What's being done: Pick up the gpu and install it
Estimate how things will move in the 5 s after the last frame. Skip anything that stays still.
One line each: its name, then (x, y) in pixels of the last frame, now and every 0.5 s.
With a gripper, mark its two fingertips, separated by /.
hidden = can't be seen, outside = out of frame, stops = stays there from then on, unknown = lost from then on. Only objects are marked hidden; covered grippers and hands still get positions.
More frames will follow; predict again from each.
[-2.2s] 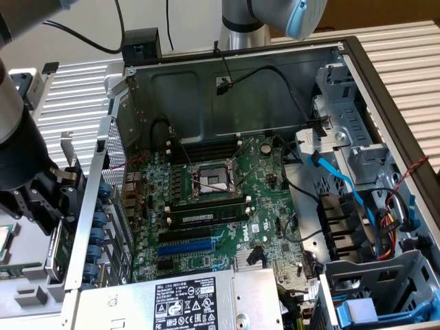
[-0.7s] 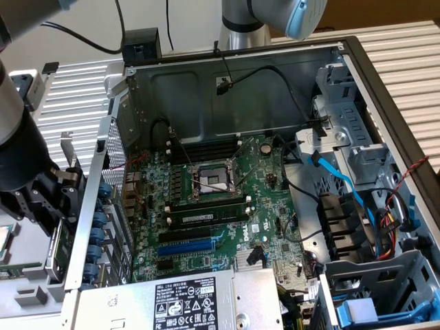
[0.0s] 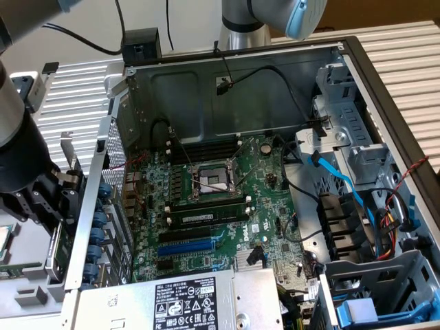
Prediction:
green graphics card with black fan: (67, 219) (67, 219) (67, 219) (67, 219) (67, 219) (66, 219) (66, 219) (65, 217) (62, 210) (58, 200) (51, 187)
black two-finger gripper: (54, 238)/(74, 234) (55, 240)/(74, 236) (56, 241)/(74, 237) (56, 240)/(73, 237) (57, 240)/(73, 238) (57, 240)/(72, 238) (58, 240)/(71, 238) (56, 238)/(70, 236) (53, 231)/(67, 229) (47, 221)/(62, 219) (40, 209)/(55, 206)

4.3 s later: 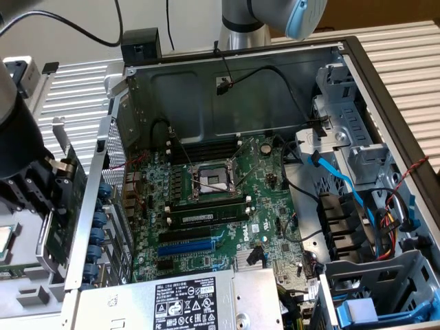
green graphics card with black fan: (60, 205) (54, 192) (47, 179) (40, 166) (33, 153) (25, 137) (18, 120) (9, 103) (3, 89) (1, 83) (2, 80)
black two-finger gripper: (50, 226)/(65, 224) (43, 214)/(58, 212) (36, 201)/(51, 199) (29, 188)/(44, 186) (21, 176)/(38, 174) (13, 159)/(29, 157) (4, 142)/(20, 140) (0, 125)/(10, 122) (0, 110)/(3, 108) (0, 102)/(1, 99) (0, 98)/(2, 95)

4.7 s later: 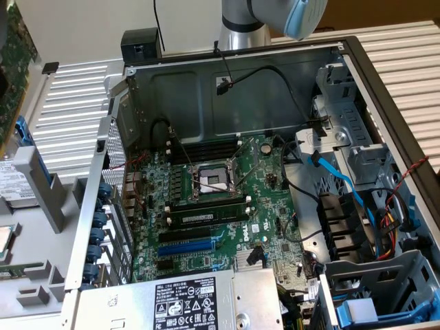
green graphics card with black fan: (1, 80) (3, 80) (5, 80) (8, 80) (10, 80) (20, 80) (30, 80) (43, 79) (62, 77) (79, 77) (94, 78)
black two-finger gripper: (0, 98)/(0, 96) (0, 98)/(3, 95) (0, 97)/(5, 94) (0, 96)/(8, 93) (0, 96)/(10, 93) (7, 94)/(21, 92) (14, 93)/(32, 91) (27, 90)/(47, 88) (48, 85)/(68, 83) (67, 84)/(87, 82) (82, 83)/(103, 81)

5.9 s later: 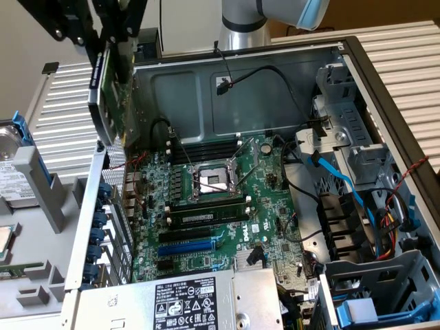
green graphics card with black fan: (114, 80) (130, 82) (138, 81) (147, 79) (157, 76) (160, 76) (161, 77) (162, 76) (164, 75) (166, 74) (169, 74)
black two-finger gripper: (102, 85)/(124, 82) (118, 84)/(140, 82) (127, 82)/(148, 80) (137, 81)/(158, 79) (147, 79)/(168, 77) (151, 79)/(172, 76) (151, 80)/(171, 76) (152, 81)/(172, 76) (155, 81)/(175, 76) (160, 82)/(178, 76) (164, 82)/(181, 76)

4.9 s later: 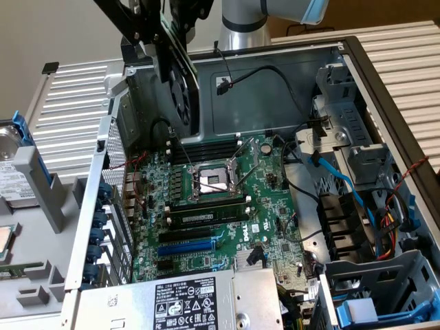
black two-finger gripper: (164, 82)/(181, 76) (165, 82)/(181, 76) (165, 82)/(181, 76) (165, 82)/(181, 76) (166, 83)/(182, 76) (166, 85)/(181, 77) (165, 86)/(179, 78) (164, 87)/(177, 78) (163, 88)/(176, 79) stops

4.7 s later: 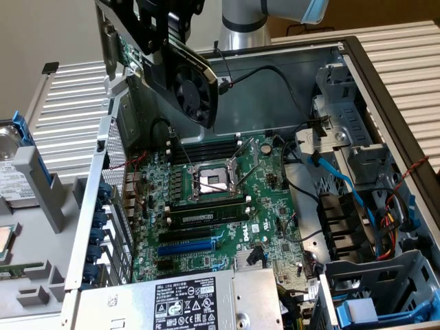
black two-finger gripper: (162, 90)/(175, 80) (163, 91)/(174, 81) (163, 92)/(173, 82) (163, 93)/(172, 83) (164, 94)/(171, 84) (167, 95)/(173, 84) (172, 95)/(176, 84) (174, 96)/(177, 85) (176, 96)/(178, 85) (178, 97)/(180, 86) (180, 98)/(181, 87)

